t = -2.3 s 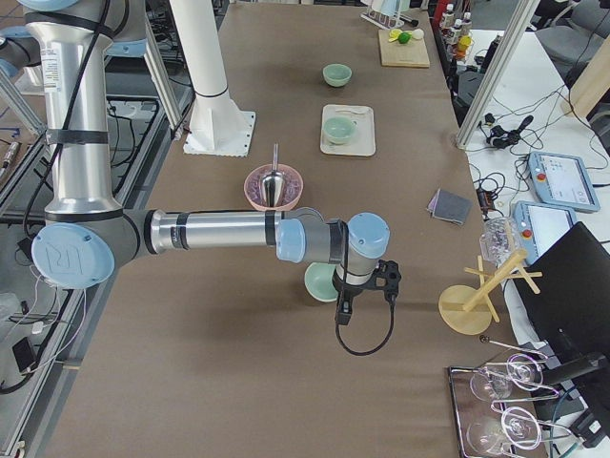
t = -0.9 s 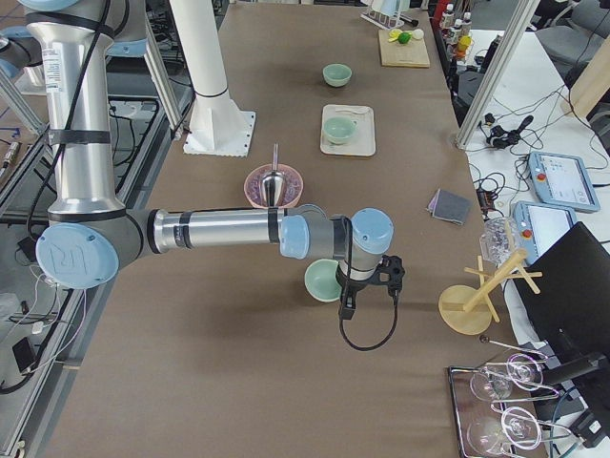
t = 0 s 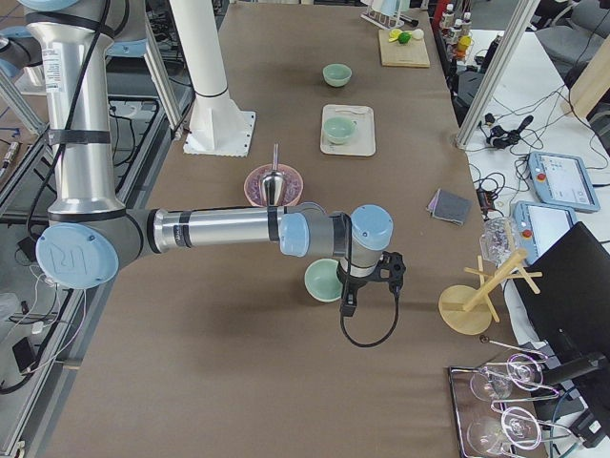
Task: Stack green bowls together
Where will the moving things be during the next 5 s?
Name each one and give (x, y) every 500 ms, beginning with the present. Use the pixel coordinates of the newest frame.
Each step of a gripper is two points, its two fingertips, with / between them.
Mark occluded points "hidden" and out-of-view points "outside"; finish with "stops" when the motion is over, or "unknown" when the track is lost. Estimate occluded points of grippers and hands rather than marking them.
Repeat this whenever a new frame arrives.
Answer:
robot's left gripper: outside/(342, 4) outside/(341, 4) outside/(342, 3) outside/(351, 0) (356, 6)/(357, 14) (356, 32)/(356, 41) (348, 47)/(348, 56) (338, 58)/(337, 67) (336, 64)/(335, 70) stops
robot's right gripper: (346, 278)/(344, 310) (347, 278)/(344, 310) (347, 277)/(346, 309) (354, 270)/(351, 302) (360, 263)/(357, 294) (357, 258)/(356, 288) (357, 244)/(358, 272) (360, 235)/(360, 262) (358, 238)/(358, 265) stops

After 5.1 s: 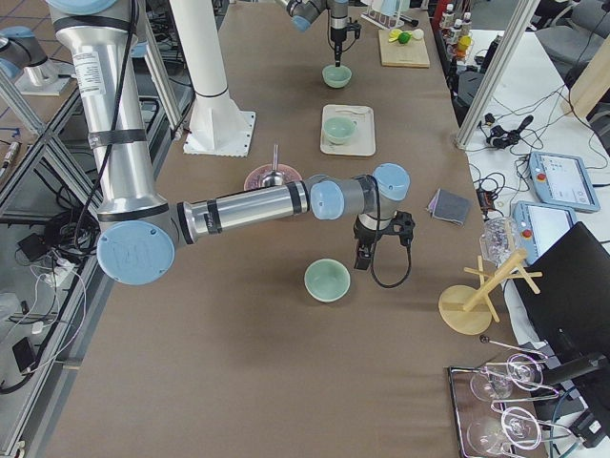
light green bowl: (336, 76) (340, 73) (344, 70) stops
robot's left gripper: (334, 68)/(334, 68) (335, 63)/(335, 63) (341, 62)/(341, 62) stops
robot's right gripper: (357, 240)/(357, 267) (355, 250)/(355, 277) (336, 285)/(337, 314) (336, 303)/(337, 332) (342, 286)/(343, 315) (335, 280)/(336, 306) (327, 287)/(328, 309) (322, 294)/(322, 305) (321, 296)/(321, 302) (320, 298)/(320, 299) (324, 286)/(324, 288)

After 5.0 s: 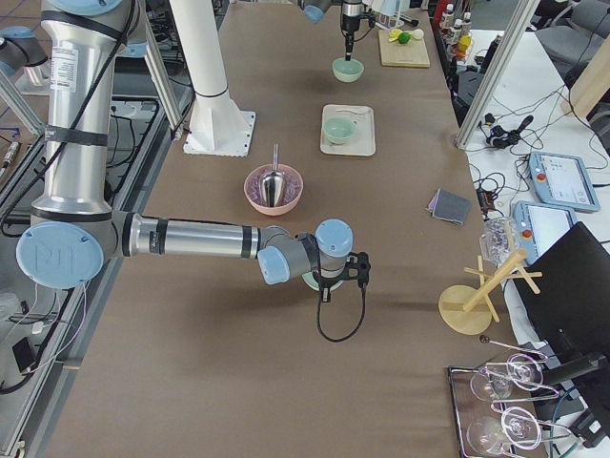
light green bowl: (348, 70) (348, 82) (349, 95) (344, 109) (341, 120) (340, 122) (340, 124) stops
light green bowl: (324, 270) (331, 258) (338, 246) (339, 243) (339, 240) stops
robot's left gripper: (344, 62)/(344, 62) (347, 68)/(347, 68) (342, 86)/(342, 87) (337, 102)/(337, 102) (335, 110)/(335, 110) (333, 113)/(333, 113) stops
robot's right gripper: (324, 288)/(324, 289) (330, 274)/(330, 275) (336, 265)/(336, 266) (338, 260)/(337, 261) stops

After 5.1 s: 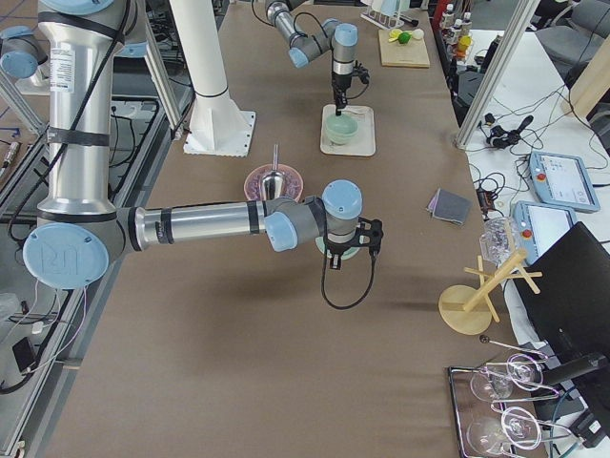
light green bowl: (337, 238) (337, 238) (337, 238) (340, 222) (347, 187) (352, 156) (348, 141) (343, 126) (339, 112) stops
robot's left gripper: (335, 117)/(335, 117) (335, 117)/(335, 117) (335, 117)/(335, 118) (336, 113)/(338, 119) (342, 98)/(347, 108) (353, 70)/(354, 80) (357, 49)/(357, 59) stops
robot's right gripper: (337, 257)/(336, 258) (337, 257)/(336, 258) (336, 257)/(336, 258) (337, 256)/(337, 257) (341, 228)/(341, 229) (350, 165)/(350, 166) (339, 132)/(339, 133) (335, 125)/(335, 126) stops

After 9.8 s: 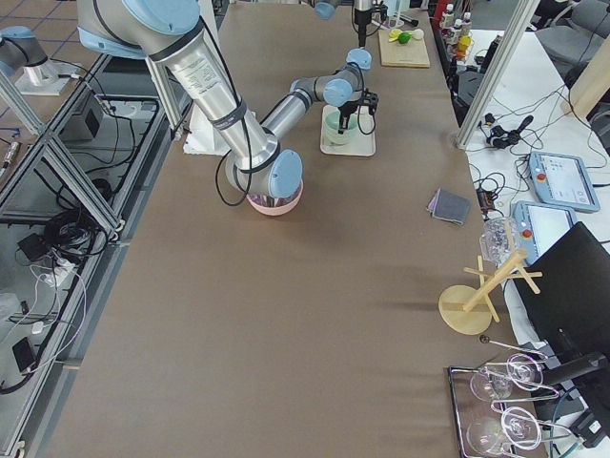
robot's left gripper: (357, 46)/(357, 56) (357, 46)/(357, 56) (357, 46)/(357, 56) (357, 46)/(357, 56) (358, 46)/(358, 56) (358, 46)/(358, 56) (360, 41)/(361, 51) (364, 33)/(365, 42) (364, 23)/(366, 32) (360, 11)/(360, 20) outside/(357, 6)
robot's right gripper: (340, 133)/(340, 134) (340, 133)/(340, 134) (340, 133)/(340, 134) (341, 134)/(341, 134) (341, 133)/(341, 135) (343, 123)/(342, 137) (354, 111)/(351, 129) (370, 140)/(369, 160) (370, 202)/(374, 226) (355, 260)/(359, 290) (338, 298)/(337, 332)

